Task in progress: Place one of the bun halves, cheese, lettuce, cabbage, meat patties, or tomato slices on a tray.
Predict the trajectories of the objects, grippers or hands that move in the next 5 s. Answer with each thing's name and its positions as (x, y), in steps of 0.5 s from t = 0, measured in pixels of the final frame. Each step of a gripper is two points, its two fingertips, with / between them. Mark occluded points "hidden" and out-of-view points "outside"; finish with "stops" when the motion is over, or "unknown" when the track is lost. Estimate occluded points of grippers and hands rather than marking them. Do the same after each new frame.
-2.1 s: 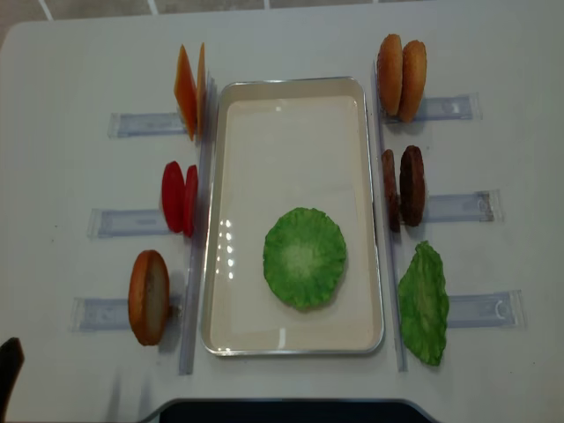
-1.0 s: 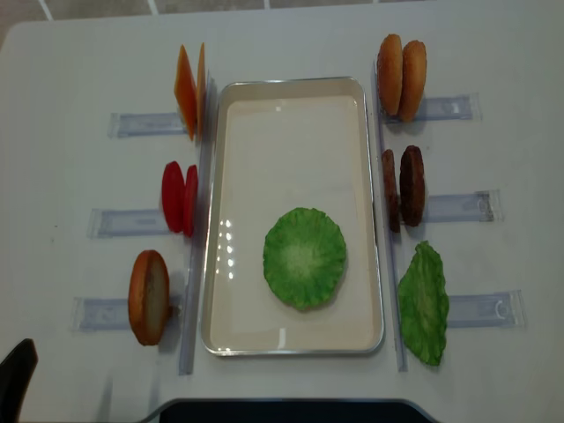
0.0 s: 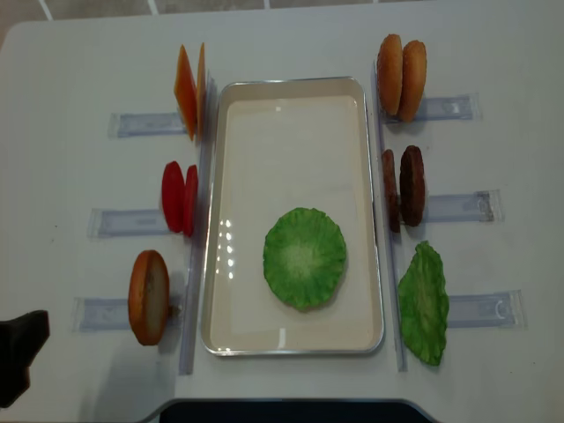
black robot gripper: (2, 324)/(45, 315) (15, 274)/(58, 268) (27, 202)/(74, 197) (46, 151)/(94, 148) (76, 147)/(121, 147) (106, 144)/(149, 146) (137, 154)/(179, 158) (169, 175)/(211, 181) (176, 188)/(209, 193) (182, 201)/(205, 205) (183, 200)/(200, 203)

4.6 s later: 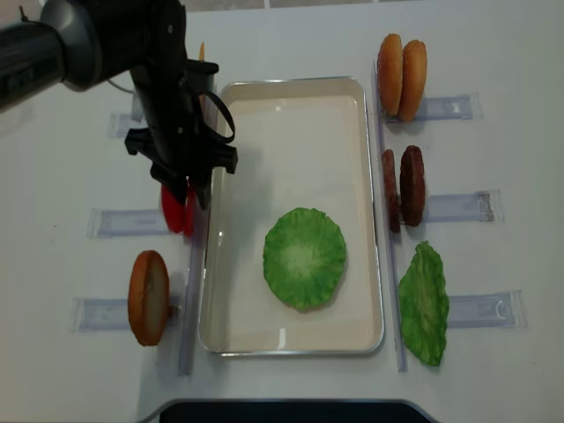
red tomato slice: (190, 201) (190, 196) (190, 191) (195, 178) (202, 163) (216, 158) (242, 171) (268, 184) (293, 209) (317, 227) (323, 237)
black robot gripper: (183, 204)/(204, 208) (183, 199)/(198, 202) (182, 193)/(191, 195) (187, 182)/(194, 183) (192, 168)/(200, 169) (205, 164)/(213, 164) (231, 178)/(239, 177) (257, 192)/(264, 190) (282, 217)/(289, 215) (306, 236)/(313, 233) (312, 245)/(318, 241)

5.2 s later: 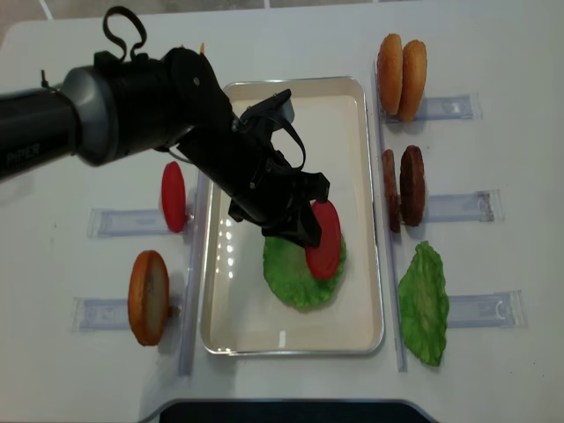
red tomato slice: (323, 240) (322, 241) (322, 245) (318, 247) (314, 249) (308, 258) (305, 263) stops
black robot gripper: (312, 248)/(318, 244) (311, 248)/(317, 245) (310, 252)/(316, 250) (299, 257)/(317, 254) (288, 263)/(311, 260) (274, 263)/(299, 261) (251, 238)/(277, 240) (225, 194)/(252, 201) (217, 165)/(244, 174) (204, 157)/(232, 164) (155, 128)/(184, 129)

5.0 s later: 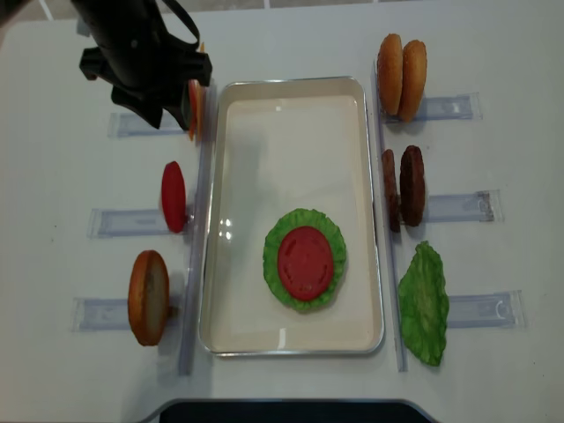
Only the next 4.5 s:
black robot gripper: (158, 129)/(187, 130) (117, 117)/(146, 116) (77, 114)/(107, 112) (47, 133)/(78, 131) (28, 195)/(54, 192) (10, 266)/(30, 262) (0, 313)/(15, 308) (0, 323)/(13, 319) (0, 334)/(10, 330) (0, 341)/(9, 338)

